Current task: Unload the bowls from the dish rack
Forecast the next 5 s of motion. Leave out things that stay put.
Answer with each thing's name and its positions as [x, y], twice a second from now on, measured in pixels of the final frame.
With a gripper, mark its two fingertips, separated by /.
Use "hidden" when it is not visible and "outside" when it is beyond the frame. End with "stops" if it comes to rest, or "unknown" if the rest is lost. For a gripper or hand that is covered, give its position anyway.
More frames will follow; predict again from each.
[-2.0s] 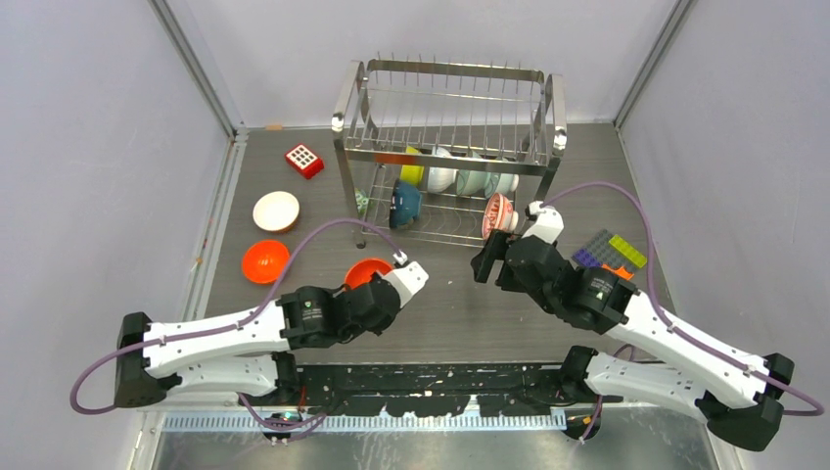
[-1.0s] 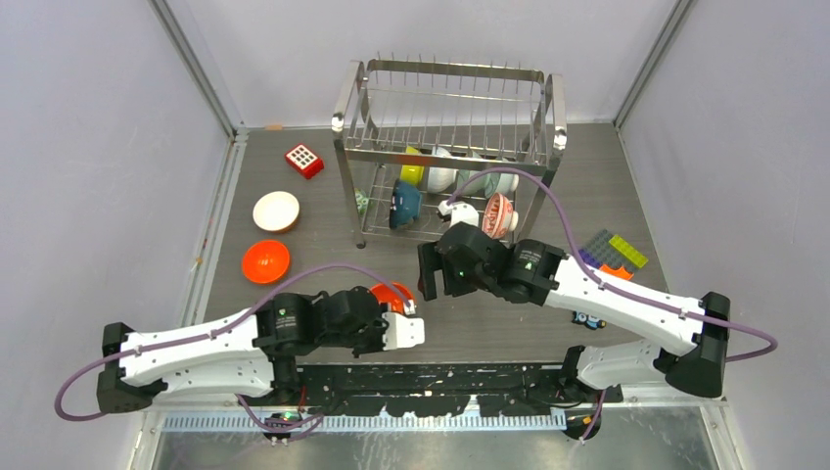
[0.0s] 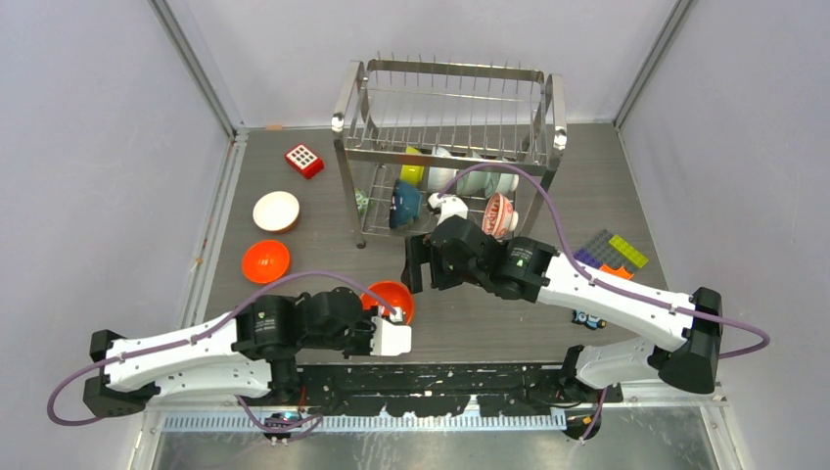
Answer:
orange bowl: [388, 304] [388, 306] [388, 306] [401, 296] [411, 286] [412, 280] [409, 278] [407, 279] [404, 280] [353, 256] [296, 255]
robot's left gripper: [388, 335]/[388, 338] [387, 338]/[387, 341] [388, 337]/[388, 341] [385, 309]/[390, 340] [362, 275]/[399, 298] [363, 283]/[404, 277] [369, 279]/[386, 273] [377, 281]/[385, 278] [379, 284]/[380, 284] [326, 262]/[327, 262] [274, 275]/[275, 274]
robot's right gripper: [404, 278]/[440, 268] [395, 295]/[423, 283] [405, 301]/[411, 298] [420, 292]/[422, 291] [437, 276]/[438, 276] [436, 274]/[437, 273] [434, 274]/[436, 274] [432, 274]/[434, 274] [423, 275]/[435, 275] [427, 267]/[462, 264] [454, 276]/[487, 271]

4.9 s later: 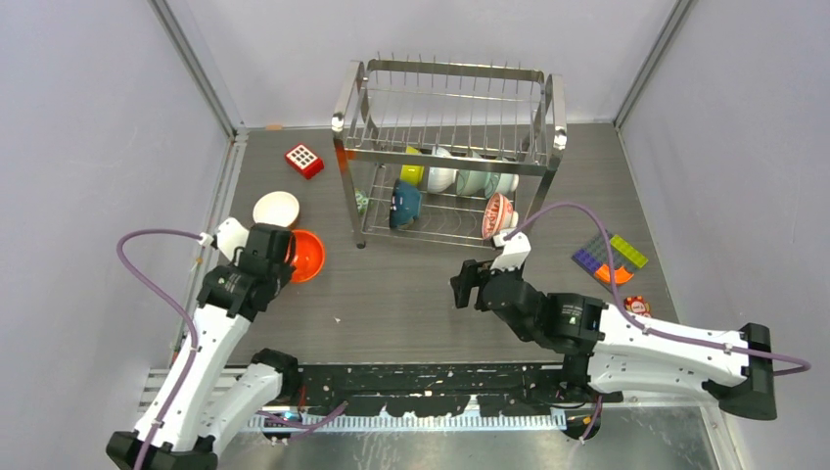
orange bowl: [298, 256] [283, 252] [267, 248] [263, 250] [268, 257] [270, 260] [272, 262] [274, 261] [276, 260] stops
robot's left gripper: [276, 273]/[278, 272] [256, 277]/[257, 276] [246, 267]/[247, 266] [253, 278]/[254, 276] [256, 280]/[256, 278] [255, 281]/[257, 277] [252, 279]/[255, 271] [253, 276]/[255, 270] [255, 273]/[255, 272] [261, 267]/[261, 267] [260, 272]/[266, 252]
robot's right gripper: [453, 279]/[486, 274] [466, 278]/[499, 271] [472, 278]/[504, 271] [475, 280]/[507, 273] [479, 280]/[511, 274] [480, 280]/[513, 274] [480, 280]/[512, 275] [477, 281]/[510, 275] [477, 281]/[510, 275] [472, 282]/[505, 275] [468, 282]/[501, 275]

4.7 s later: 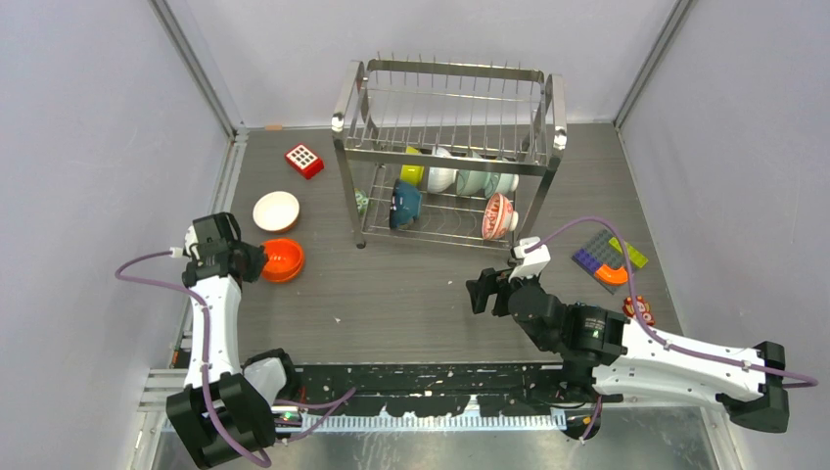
robot's left gripper: [264, 261]/[264, 260] [255, 282]/[267, 251] [260, 280]/[266, 263] [265, 277]/[268, 270] [268, 273]/[269, 272] [276, 275]/[276, 274] [273, 275]/[273, 274] [271, 278]/[271, 277] [271, 282]/[273, 272] [262, 261]/[274, 238] [303, 259]/[327, 249]

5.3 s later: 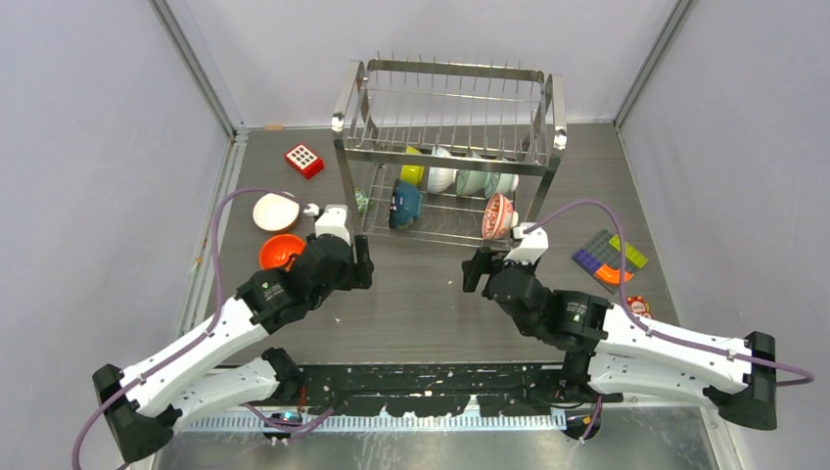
robot's left gripper: [342, 262]/[369, 263] [359, 255]/[397, 257] [412, 247]/[442, 251] [464, 238]/[489, 248] [486, 221]/[505, 230] [495, 215]/[507, 222] [499, 217]/[507, 222] [500, 226]/[504, 228] [498, 221]/[501, 222] [493, 218]/[496, 219] [495, 217]/[497, 217]
robot's right gripper: [466, 262]/[500, 263] [501, 242]/[535, 253] [509, 247]/[544, 257] [527, 249]/[561, 260] [524, 252]/[558, 261] stops

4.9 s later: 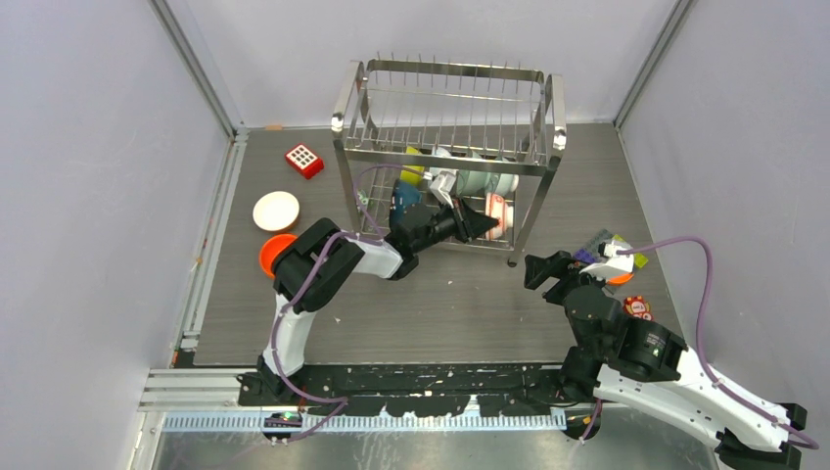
red and white patterned bowl: [498, 216] [499, 210] [494, 216] [490, 227] [479, 249] [426, 280] [402, 293] [397, 301] [396, 305] [394, 309] [403, 306]
robot's left gripper: [495, 217]/[497, 217] [499, 210]/[500, 210] [496, 209]/[497, 210] [490, 228]/[491, 229] [478, 254]/[479, 255] [431, 299]/[433, 302] [407, 320]/[408, 322] [405, 328]/[405, 331] [406, 334]/[406, 337] [402, 337]/[402, 340] [395, 316]/[402, 343]
robot's right gripper: [527, 257]/[559, 266] [528, 257]/[560, 266] [529, 257]/[561, 266] [527, 257]/[559, 266] [521, 248]/[553, 254] [471, 254]/[504, 249] [438, 275]/[470, 269] [418, 290]/[445, 282] [422, 296]/[436, 289] [416, 299]/[424, 294] [425, 296]/[426, 295]

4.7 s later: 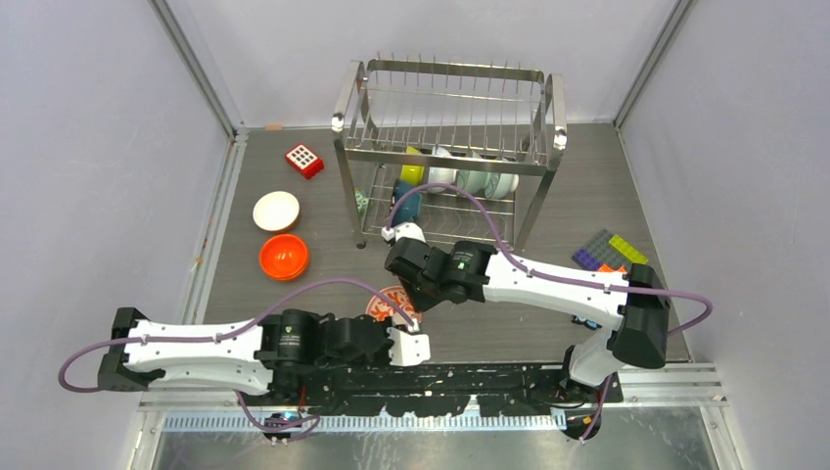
red and white patterned bowl: [393, 310] [411, 301] [422, 297] [419, 297] [416, 298] [412, 301] [409, 305] [407, 309] [453, 299] [509, 282] [541, 271]
robot's left gripper: [400, 338]/[400, 340] [386, 296]/[406, 337] [386, 287]/[419, 314] [369, 282]/[394, 281] [380, 293]/[401, 293] [387, 299]/[392, 299] [386, 298]/[388, 298] [381, 302]/[383, 302] [351, 296]/[379, 293] [334, 298]/[362, 293] [336, 299]/[364, 294]
robot's right gripper: [416, 299]/[418, 298] [440, 290]/[442, 290] [446, 287]/[447, 287] [440, 285]/[441, 285] [438, 288]/[439, 287] [435, 290]/[436, 290] [420, 289]/[438, 285] [428, 296]/[430, 295] [478, 293]/[479, 293] [532, 288]/[533, 288] [572, 287]/[573, 287]

